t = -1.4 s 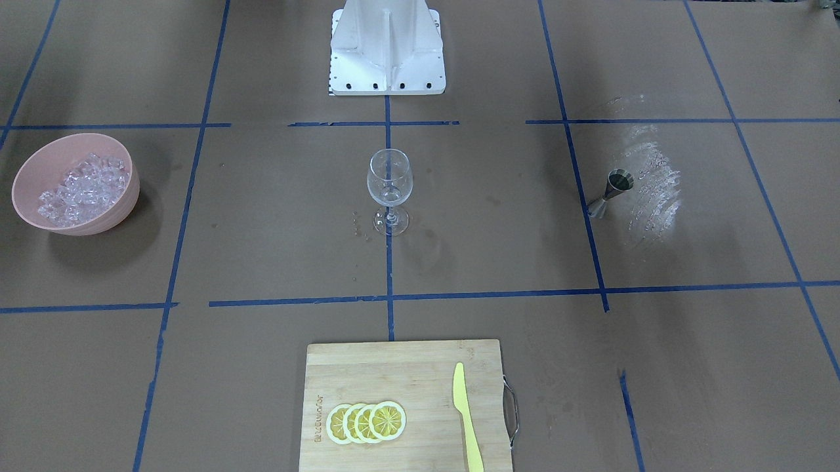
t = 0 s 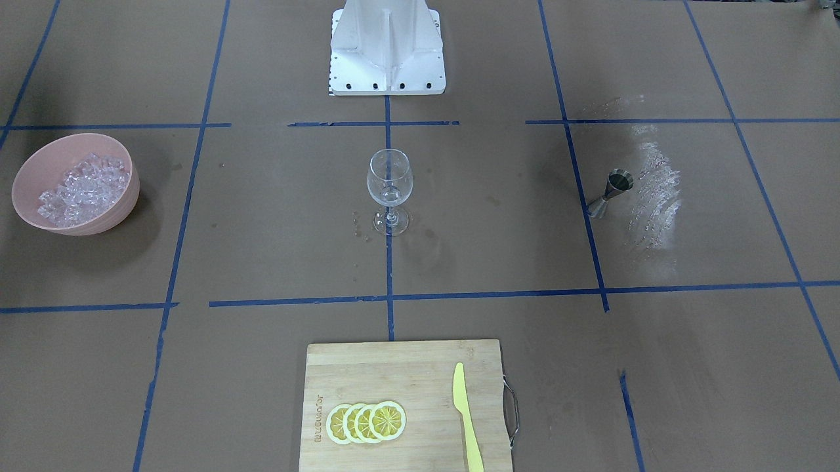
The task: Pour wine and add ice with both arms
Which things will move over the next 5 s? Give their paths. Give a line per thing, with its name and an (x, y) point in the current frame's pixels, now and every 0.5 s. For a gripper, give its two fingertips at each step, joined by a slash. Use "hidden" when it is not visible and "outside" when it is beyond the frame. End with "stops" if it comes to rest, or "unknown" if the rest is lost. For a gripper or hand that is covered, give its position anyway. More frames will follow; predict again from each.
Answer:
robot's left gripper: outside outside outside/(804, 143) (757, 174)/(703, 152) (705, 171)/(655, 158) (671, 173)/(624, 166) (649, 185)/(603, 180) (638, 192)/(594, 188) (630, 200)/(588, 197) (622, 204)/(595, 202) (615, 205)/(601, 204)

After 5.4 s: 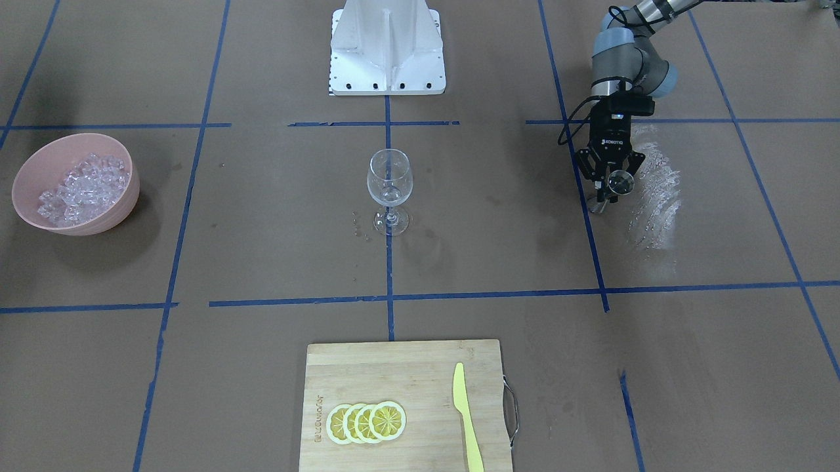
steel jigger: (609, 194) (581, 176) (552, 158) (508, 150) (459, 146) (450, 152) (442, 159) stops
robot's left gripper: (612, 204)/(602, 203) (605, 195)/(595, 194) (568, 175)/(556, 173) (500, 158)/(489, 156) (465, 162)/(453, 161) (453, 173)/(443, 173) (444, 175)/(435, 176) (446, 174)/(439, 176) (448, 173)/(443, 176) (446, 172)/(443, 175) (444, 168)/(443, 172)

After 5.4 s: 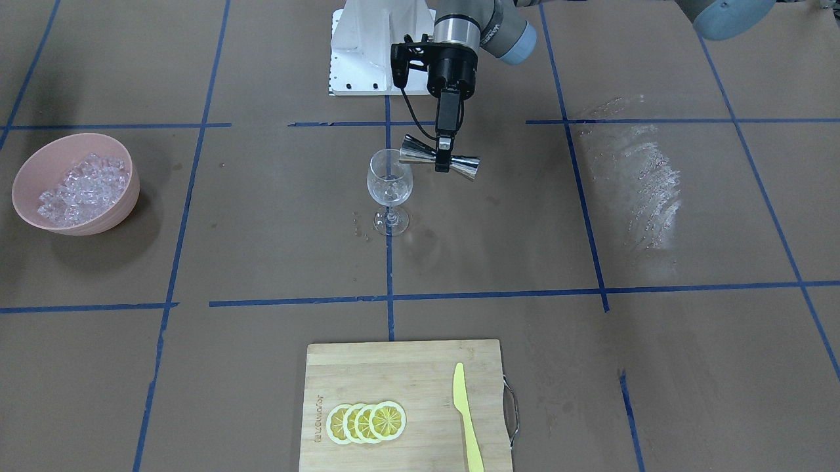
steel jigger: (440, 159) (442, 156) (444, 153) (473, 157) (545, 155) (638, 146) (642, 156) (637, 168) (632, 179) (628, 191) (619, 190)
robot's left gripper: (443, 167)/(443, 172) (442, 168)/(443, 173) (449, 162)/(447, 168) (486, 171)/(478, 174) (572, 169)/(561, 170) (647, 164)/(634, 163) (649, 171)/(637, 170) (638, 183)/(627, 181) (629, 202)/(619, 200) (628, 205)/(618, 203) (619, 202)/(609, 201)

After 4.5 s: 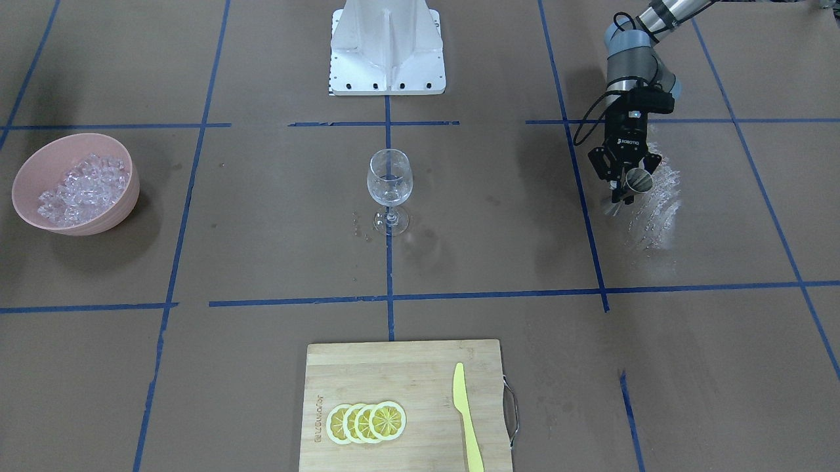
steel jigger: (627, 191) (619, 190) (612, 189) stops
robot's left gripper: (627, 204)/(617, 203) (619, 202)/(609, 201) (610, 201)/(599, 200) (611, 202)/(598, 201) (618, 201)/(596, 198) (643, 186)/(598, 183) (650, 174)/(602, 168) (659, 200)/(608, 189) (715, 246)/(656, 237) outside/(793, 256) outside

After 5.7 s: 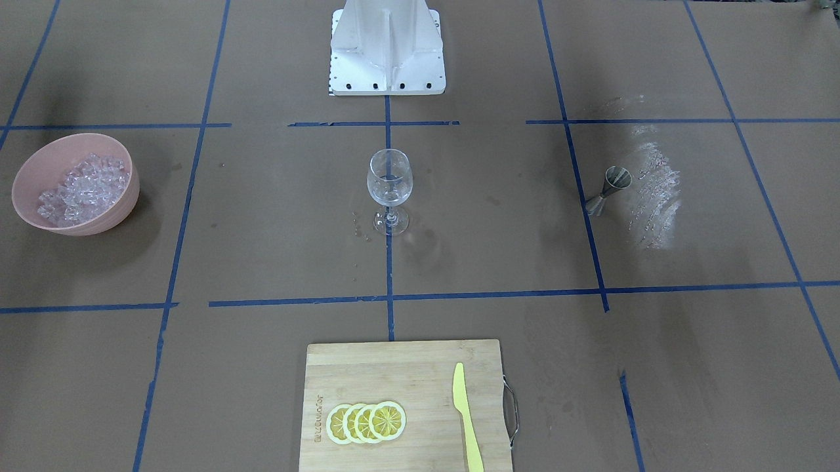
clear ice cube: (89, 176) (89, 176) (89, 176) (89, 176) (89, 176) (94, 172) (145, 164) (199, 157) (297, 146) (378, 139) (389, 146)
robot's right gripper: outside (66, 163)/(13, 177) (108, 177)/(61, 188) (105, 179)/(65, 187) (96, 181)/(77, 185) (104, 174)/(92, 177) (137, 159)/(125, 163) (206, 153)/(193, 157) (321, 132)/(307, 136) (391, 136)/(378, 138) (397, 142)/(384, 145)

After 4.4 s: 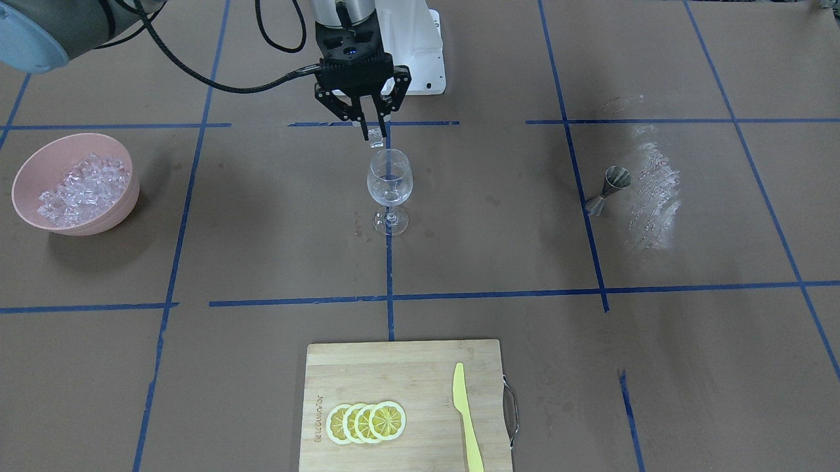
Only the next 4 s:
clear ice cube: (375, 138) (387, 142) (389, 168) (390, 191) stops
robot's right gripper: (382, 135)/(368, 138) (398, 141)/(384, 143) (399, 148)/(378, 151) (412, 143)/(356, 152) (352, 169)/(293, 178) (161, 211)/(95, 226) outside outside outside

